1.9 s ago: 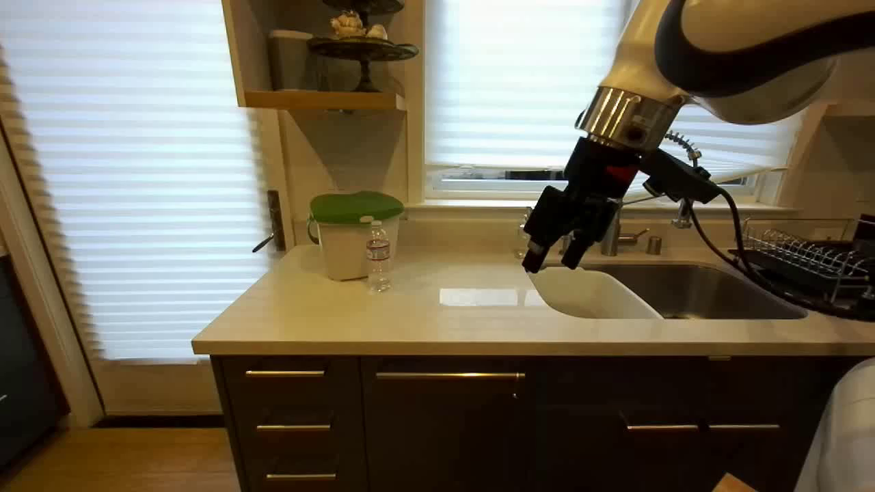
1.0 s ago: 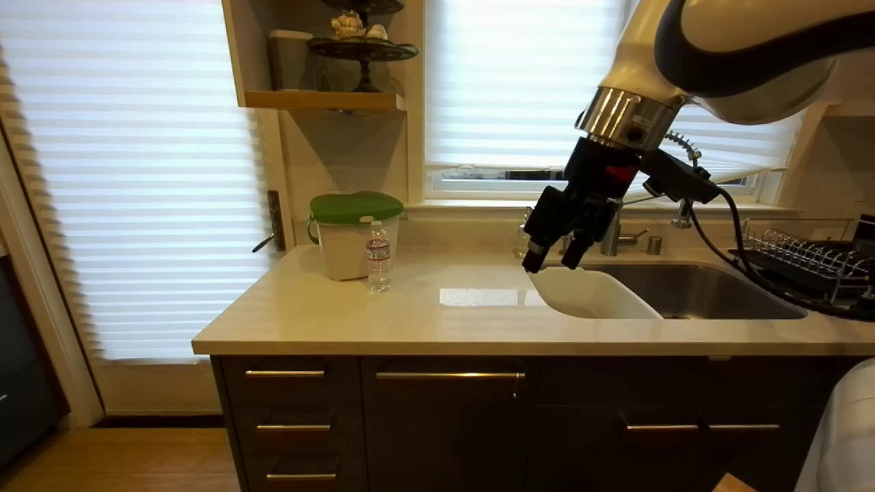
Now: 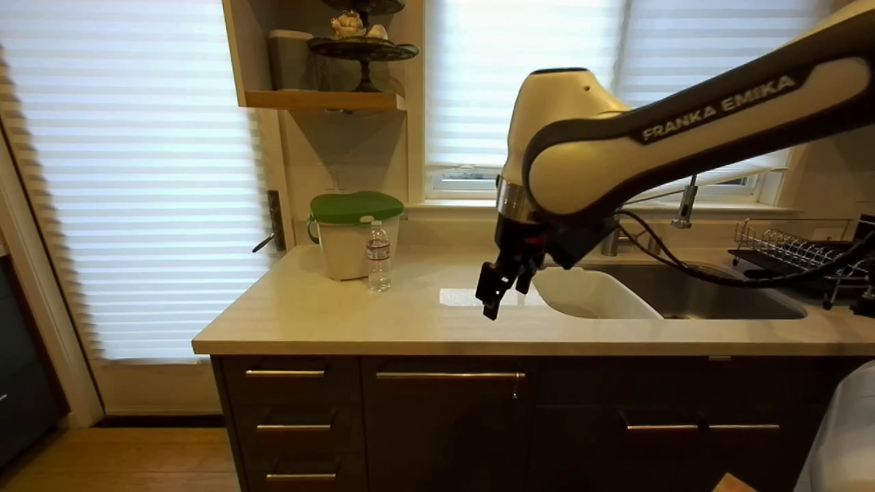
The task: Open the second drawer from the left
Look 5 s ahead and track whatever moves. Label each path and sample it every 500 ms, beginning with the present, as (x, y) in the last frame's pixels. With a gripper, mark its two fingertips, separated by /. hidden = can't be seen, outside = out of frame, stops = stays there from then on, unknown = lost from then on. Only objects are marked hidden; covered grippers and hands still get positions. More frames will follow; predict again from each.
gripper: (520, 292)/(492, 316) (479, 328)/(455, 357) (471, 333)/(448, 363) (469, 336)/(447, 372) (450, 359)/(435, 400) (442, 365)/(429, 407) (445, 357)/(435, 399) (440, 358)/(435, 400) (432, 363)/(432, 405) (425, 370)/(428, 411) (413, 372)/(416, 413)

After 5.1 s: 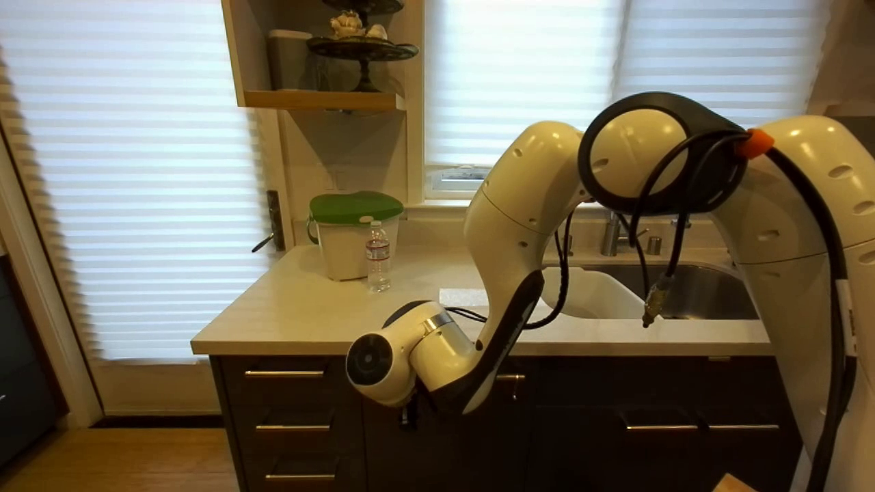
dark pull-out trash drawer: (446, 426) (446, 428) (447, 431) (447, 435) (449, 442) stops
gripper: (411, 373)/(413, 414) (408, 375)/(411, 415) (402, 386)/(405, 426) (399, 392)/(401, 432) (388, 432)/(388, 480) (377, 479)/outside outside (376, 491)/outside (407, 435)/(369, 481) (435, 424)/(394, 456) (429, 450)/(390, 486)

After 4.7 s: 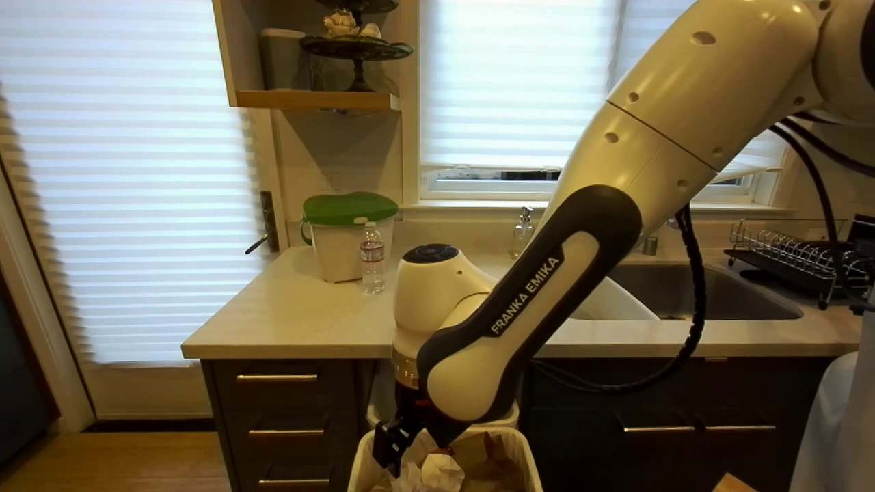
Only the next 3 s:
gripper: (436, 435)/(396, 469) (419, 460)/outside (401, 468)/outside (395, 480)/outside (420, 435)/(387, 482) (435, 384)/(406, 432) (452, 353)/(432, 404)

